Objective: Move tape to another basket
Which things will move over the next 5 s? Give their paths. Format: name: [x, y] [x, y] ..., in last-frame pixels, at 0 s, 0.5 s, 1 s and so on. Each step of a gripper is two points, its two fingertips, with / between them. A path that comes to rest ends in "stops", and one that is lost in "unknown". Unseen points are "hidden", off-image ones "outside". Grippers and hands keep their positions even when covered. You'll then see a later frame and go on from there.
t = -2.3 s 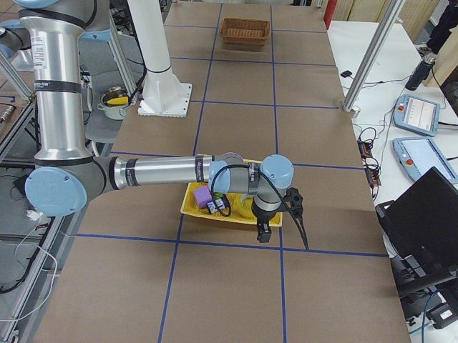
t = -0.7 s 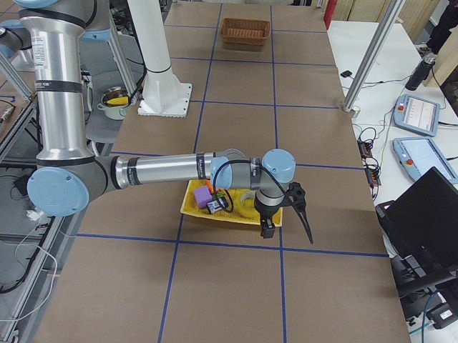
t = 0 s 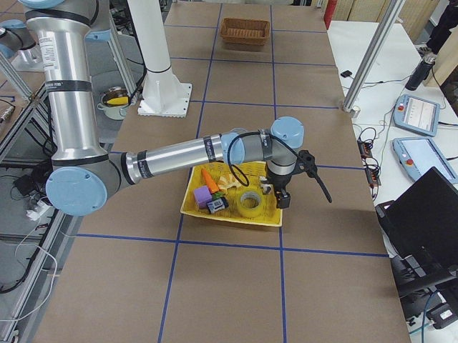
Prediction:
yellow tape roll: [249, 204] [249, 204] [249, 204] [249, 204] [249, 204] [249, 204] [249, 203] [251, 200] [257, 190] [266, 152] [276, 113]
left gripper: [283, 207]/[274, 190] [279, 206]/[268, 190] [276, 205]/[262, 189] [273, 207]/[258, 192] [270, 211]/[255, 196] [266, 215]/[252, 200] [264, 216]/[251, 203] [262, 210]/[255, 203] [266, 198]/[263, 195] [274, 160]/[271, 156] [281, 120]/[279, 117]

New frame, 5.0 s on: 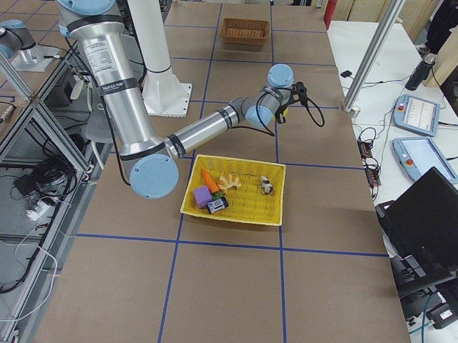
yellow tape roll: [276, 110] [263, 82] [253, 57] [246, 48] [239, 40] [233, 34] [233, 34] [233, 34] [232, 34] [231, 36] [230, 37]
left gripper: [282, 116]/[279, 114] [271, 87]/[267, 85] [260, 63]/[257, 62] [252, 56]/[249, 53] [243, 50]/[241, 46] [235, 44]/[234, 39] [235, 44]/[234, 39] [235, 44]/[234, 39] [236, 46]/[234, 40] [238, 54]/[236, 42] [240, 62]/[237, 45]
right gripper: outside outside [271, 23]/[280, 13] [263, 25]/[271, 13] [255, 27]/[263, 13] [247, 28]/[255, 14] [241, 29]/[247, 14] [236, 29]/[239, 15] [231, 30]/[233, 16] [231, 30]/[233, 20] [231, 30]/[232, 23]

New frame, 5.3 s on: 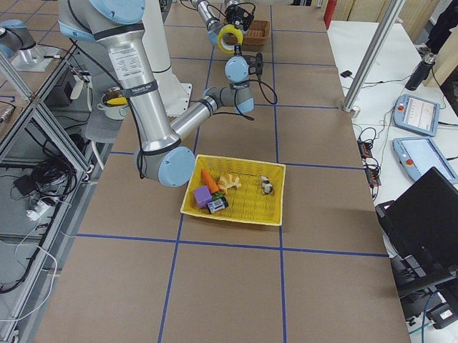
yellow tape roll: [230, 39] [243, 27] [257, 16] [268, 7] [259, 16] [250, 24] [248, 29] stops
left gripper: [242, 68]/[238, 46] [267, 105]/[260, 86] [293, 141]/[283, 126] [314, 175]/[302, 162] [304, 185]/[294, 171] [294, 195]/[285, 179] [290, 198]/[282, 181] [286, 203]/[279, 185] [281, 213]/[276, 195] [276, 223]/[272, 205] [271, 227]/[269, 208]
right gripper: [230, 30]/[232, 25] [244, 21]/[246, 17] [258, 13]/[259, 10] [269, 6]/[270, 4] [259, 15]/[260, 13] [250, 25]/[251, 23] [249, 26]/[249, 21] [249, 26]/[248, 18] outside outside outside

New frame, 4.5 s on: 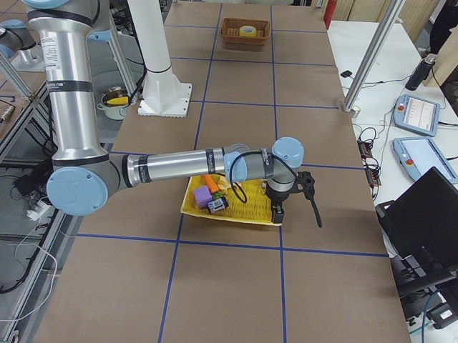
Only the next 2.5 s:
left gripper: [276, 222]/[273, 204] [272, 226]/[269, 208] [267, 230]/[266, 212] [264, 233]/[263, 215] [265, 232]/[264, 213] [266, 230]/[265, 211]

